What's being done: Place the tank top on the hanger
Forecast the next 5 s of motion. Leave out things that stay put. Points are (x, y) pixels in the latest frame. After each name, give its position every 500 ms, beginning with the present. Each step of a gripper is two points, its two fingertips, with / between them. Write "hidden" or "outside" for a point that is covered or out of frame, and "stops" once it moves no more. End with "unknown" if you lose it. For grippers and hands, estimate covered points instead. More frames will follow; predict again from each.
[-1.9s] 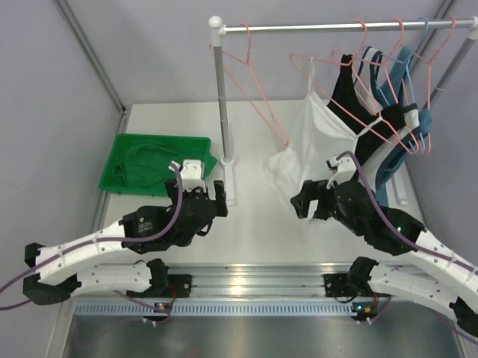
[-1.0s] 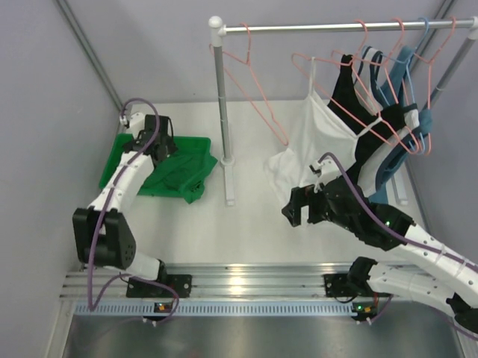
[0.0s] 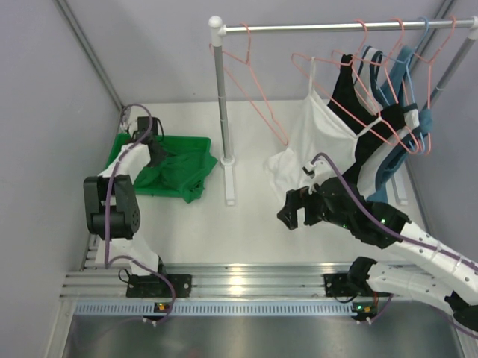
green tank top: (169, 171) (178, 160) (200, 167) (205, 185) (226, 220) (242, 227) (250, 227) (250, 227) (250, 227) (251, 226) (235, 209)
robot's left gripper: (157, 162)/(157, 162) (159, 123)/(159, 123) (178, 122)/(178, 122) (176, 134)/(176, 134) (250, 202)/(250, 202) (274, 186)/(282, 185) (221, 197)/(232, 194) (187, 227)/(199, 221) (194, 233)/(203, 227) (200, 224)/(200, 224) (186, 163)/(186, 163)
robot's right gripper: (278, 215)/(301, 204) (277, 214)/(301, 204) (280, 208)/(305, 198) (288, 207)/(313, 197) (288, 210)/(314, 202) (288, 216)/(313, 209) (260, 232)/(283, 222) (237, 234)/(254, 225) (236, 235)/(244, 230) (244, 225)/(244, 225) (253, 181)/(253, 181)

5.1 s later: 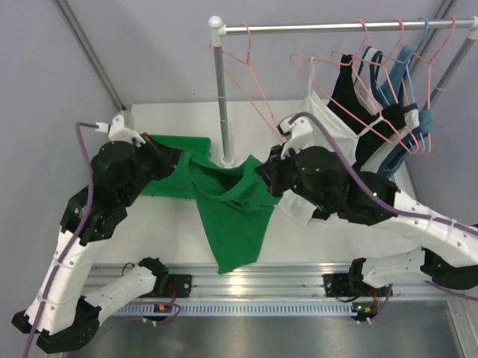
green tank top: (232, 204) (232, 176) (242, 216) stops
robot's left gripper: (180, 150)/(180, 150) (174, 125)/(174, 125) (208, 210)/(208, 210) (219, 213)/(221, 211) (218, 206)/(226, 203) (216, 194)/(224, 191) (215, 186)/(224, 184) stops
robot's right gripper: (257, 167)/(257, 167) (279, 143)/(279, 143) (287, 231)/(287, 231) (285, 235)/(287, 235) (282, 222)/(297, 220) (295, 190)/(313, 187) (268, 116)/(288, 108) (257, 108)/(269, 102) (256, 109)/(267, 104) (255, 101)/(263, 98) (258, 100)/(258, 100)

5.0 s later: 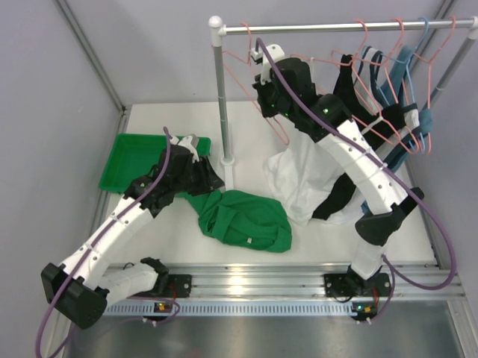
pink wire hanger: (251, 86) (255, 82) (266, 75) (288, 123) (290, 198) (293, 217) (293, 236) (282, 246) (276, 241) (272, 238) (266, 237)
robot's left gripper: (214, 186)/(223, 183) (214, 186)/(223, 183) (213, 188)/(223, 186) (211, 218)/(222, 216) (215, 225)/(226, 226) (217, 226)/(228, 227) (220, 222)/(220, 222) (218, 222)/(219, 222) (216, 222)/(221, 222) (214, 224)/(224, 226) (213, 224)/(223, 226)
robot's right gripper: (258, 100)/(258, 100) (262, 95)/(262, 95) (272, 90)/(272, 90) (297, 133)/(297, 133) (294, 218)/(294, 218) (302, 225)/(302, 225) (304, 246)/(304, 246) (292, 259)/(292, 259) (285, 251)/(285, 251) (280, 251)/(280, 251) (274, 250)/(274, 250)

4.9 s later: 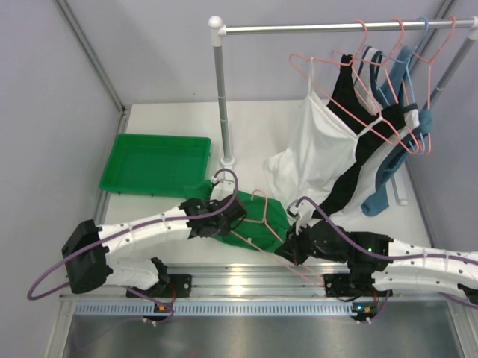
pink wire hanger: (268, 238) (258, 236) (249, 234) (236, 229) (231, 228) (231, 228) (231, 226) (231, 224) (235, 219) (240, 214) (239, 214)
robot's left gripper: (213, 224)/(223, 226) (217, 222)/(217, 222) (217, 212)/(217, 212) (212, 215)/(217, 216) (211, 214)/(222, 216) (222, 208)/(234, 211) (229, 208)/(230, 208) (226, 205)/(227, 205) (231, 194)/(232, 194) stops
robot's right gripper: (275, 250)/(275, 250) (273, 249)/(273, 249) (258, 247)/(258, 247) (243, 240)/(243, 240) (241, 240)/(241, 240) (240, 241)/(240, 241) (240, 242)/(243, 240) (272, 228)/(283, 222) (273, 252)/(280, 248) (257, 267)/(266, 262) (251, 264)/(260, 259)

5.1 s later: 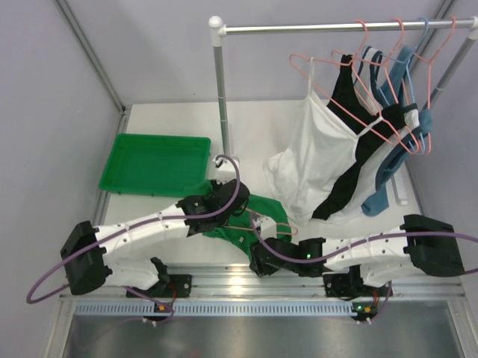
pink wire hanger: (239, 213) (227, 212) (218, 208) (211, 208) (208, 210) (221, 209) (234, 206) (241, 203) (243, 198) stops
robot's left gripper: (233, 192)/(233, 192) (225, 192)/(225, 192) (215, 190)/(216, 190) (207, 190)/(208, 190) (205, 191)/(206, 191) (215, 188)/(215, 188) (229, 186)/(229, 186) (235, 182)/(235, 182) (236, 174)/(236, 174) stops
robot's right gripper: (251, 265)/(258, 261) (271, 247)/(271, 247) (279, 233)/(279, 233) (283, 229)/(283, 229) (286, 227)/(286, 227) (283, 217)/(283, 217) (280, 210)/(280, 210) (279, 204)/(279, 204) (282, 197)/(295, 192) (261, 218)/(272, 202) (262, 208)/(262, 208)

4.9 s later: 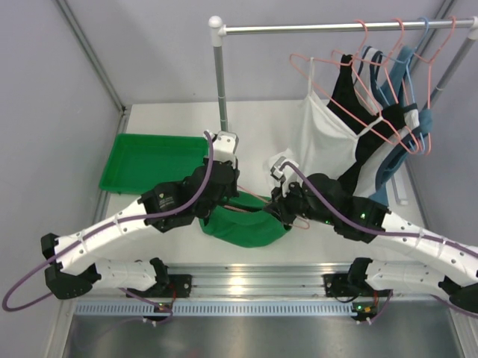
green tank top: (243, 217) (243, 216) (244, 200) (284, 155) (293, 154) (297, 151) (302, 138) (302, 144) stops
pink wire hanger: (243, 198) (251, 193) (269, 170) (304, 116) (308, 111) (312, 100) (320, 76) (317, 86) (316, 88) stops
robot's left gripper: (237, 171)/(237, 172) (225, 166)/(250, 172) (209, 143)/(238, 148) (201, 137)/(230, 142) (202, 140)/(232, 145) (206, 145)/(236, 151) (207, 145)/(236, 151) (207, 148)/(237, 154) (208, 149)/(237, 155) (207, 152)/(236, 159) (209, 178)/(236, 184)
robot's right gripper: (263, 207)/(265, 205) (268, 206)/(269, 205) (285, 189)/(286, 189) (323, 129)/(323, 129) (308, 144)/(309, 144) (320, 116)/(320, 116) (331, 91)/(331, 91) (324, 102)/(324, 102) (321, 102)/(334, 102) (337, 123)/(356, 121) (342, 183)/(362, 181)

